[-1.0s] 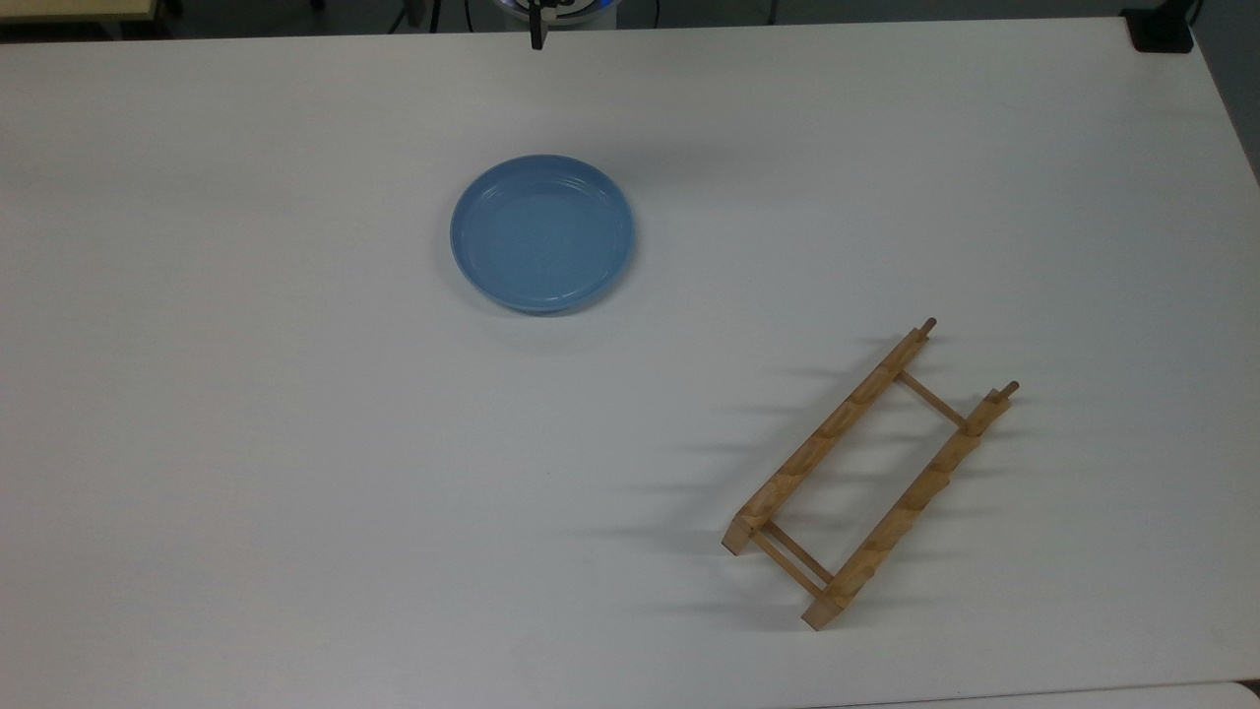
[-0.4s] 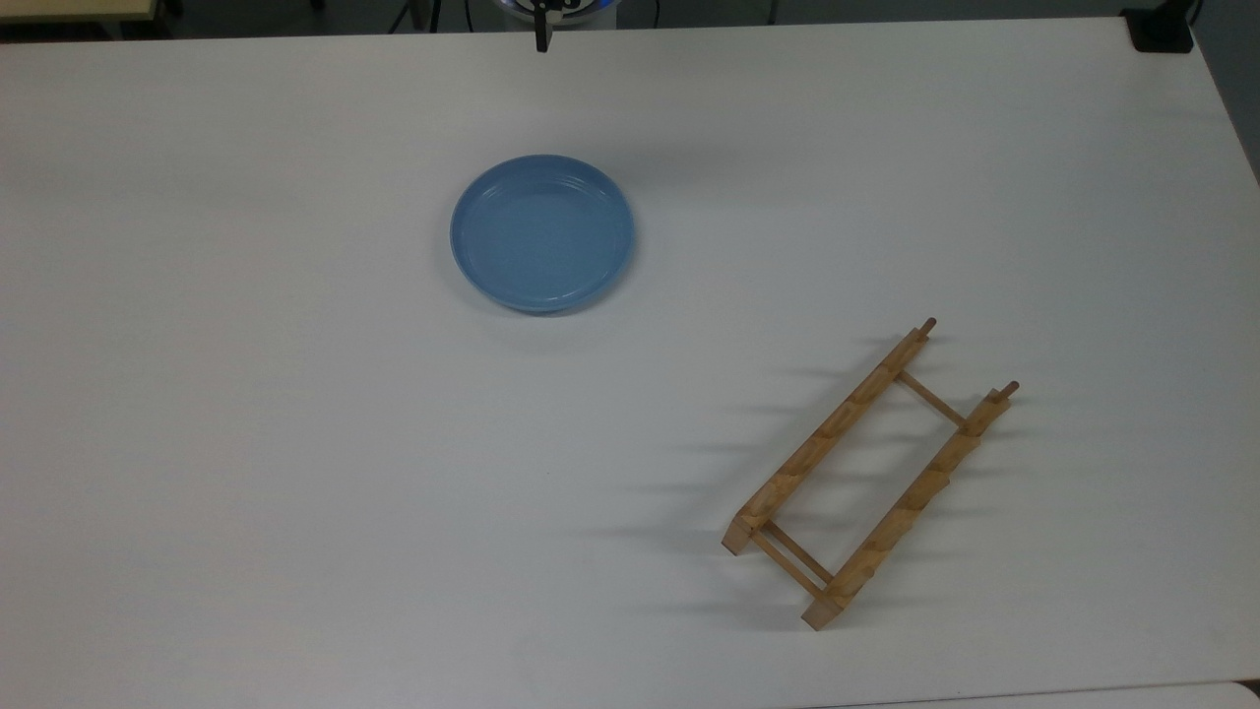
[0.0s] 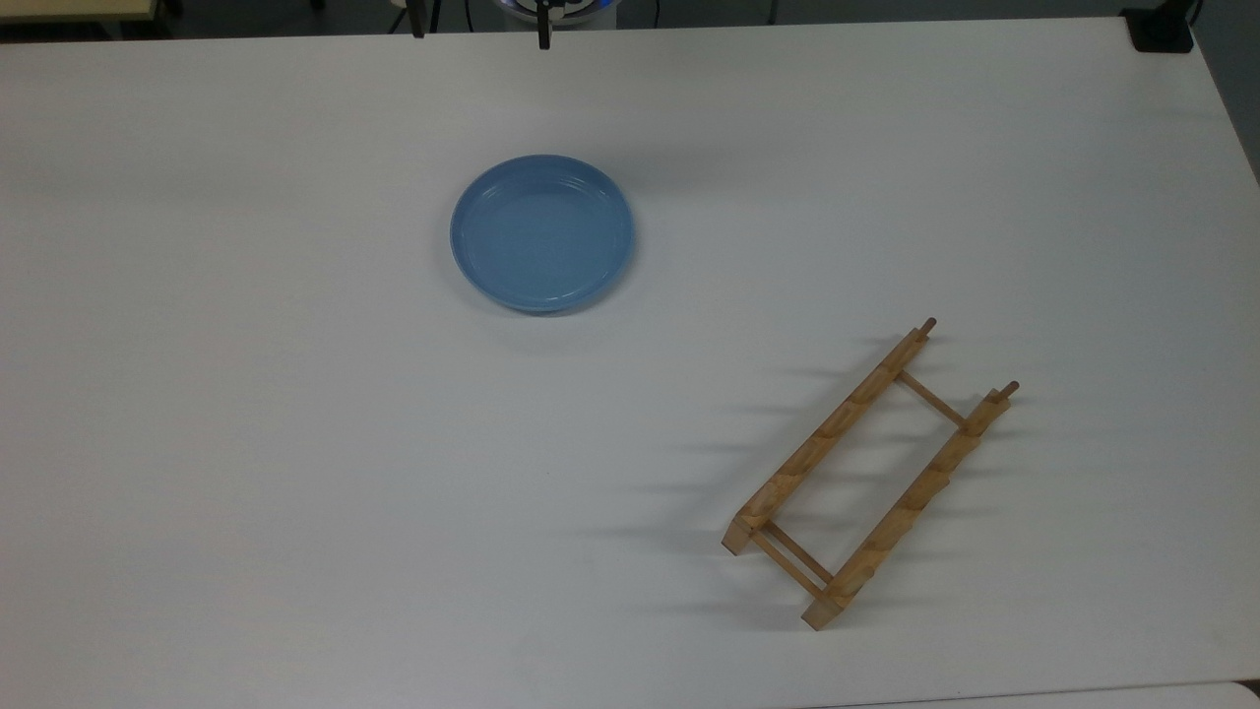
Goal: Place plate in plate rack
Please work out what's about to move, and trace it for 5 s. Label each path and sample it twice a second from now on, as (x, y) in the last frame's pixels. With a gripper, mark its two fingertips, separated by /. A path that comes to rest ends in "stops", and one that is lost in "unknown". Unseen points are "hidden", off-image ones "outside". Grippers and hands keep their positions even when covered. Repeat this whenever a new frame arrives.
blue plate: (541, 234) (541, 234) (541, 234) (541, 234) (541, 234) (546, 250) (537, 264) (546, 256) (636, 248) (779, 291) (888, 367)
gripper: (428, 30)/(540, 43) (382, 52)/(487, 49) (388, 172)/(477, 169) (408, 231)/(487, 229) (432, 243)/(475, 244) (456, 253)/(461, 253) (446, 252)/(451, 252) (428, 228)/(434, 228) (500, 189)/(507, 190) (662, 184)/(669, 188) (794, 277)/(800, 280)

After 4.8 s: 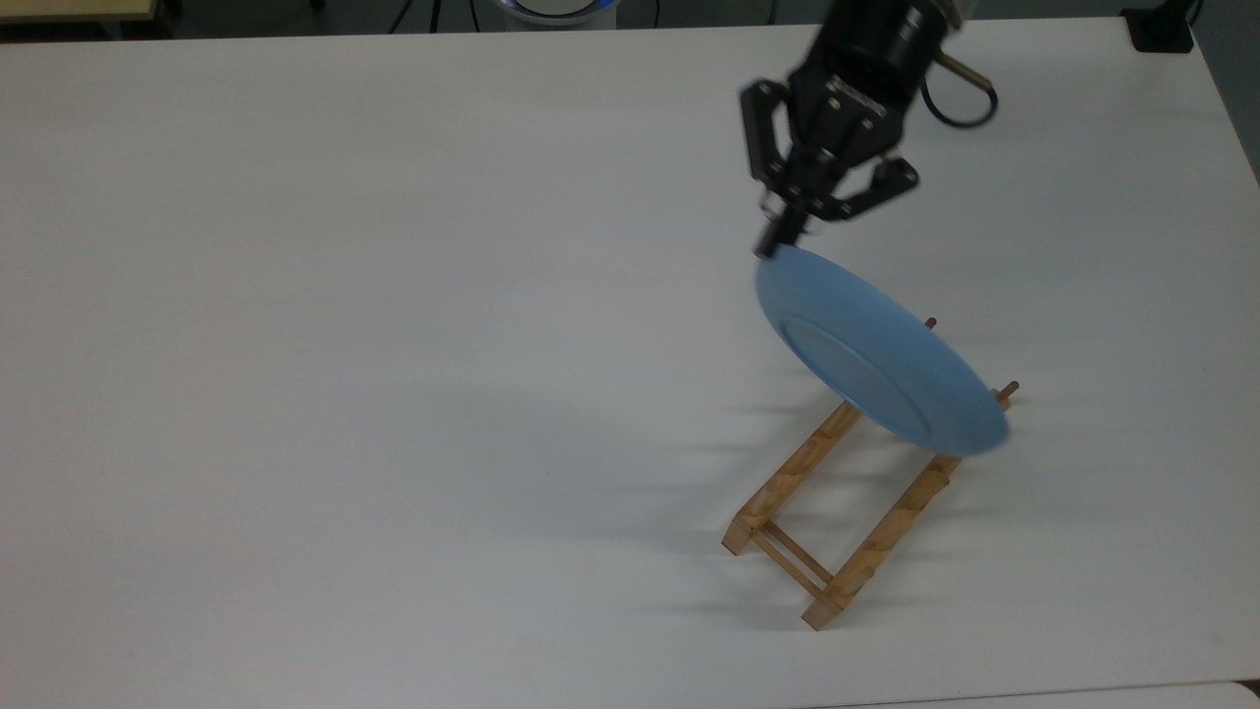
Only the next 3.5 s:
blue plate: (882, 351) (898, 394) (912, 435) (884, 444) (882, 459) stops
gripper: (756, 247)/(762, 251) (804, 310)/(810, 313) (810, 353)/(815, 356) (795, 374)/(806, 380) (759, 341)/(840, 390) (728, 257)/(833, 315) (700, 96)/(802, 147) outside/(649, 44)

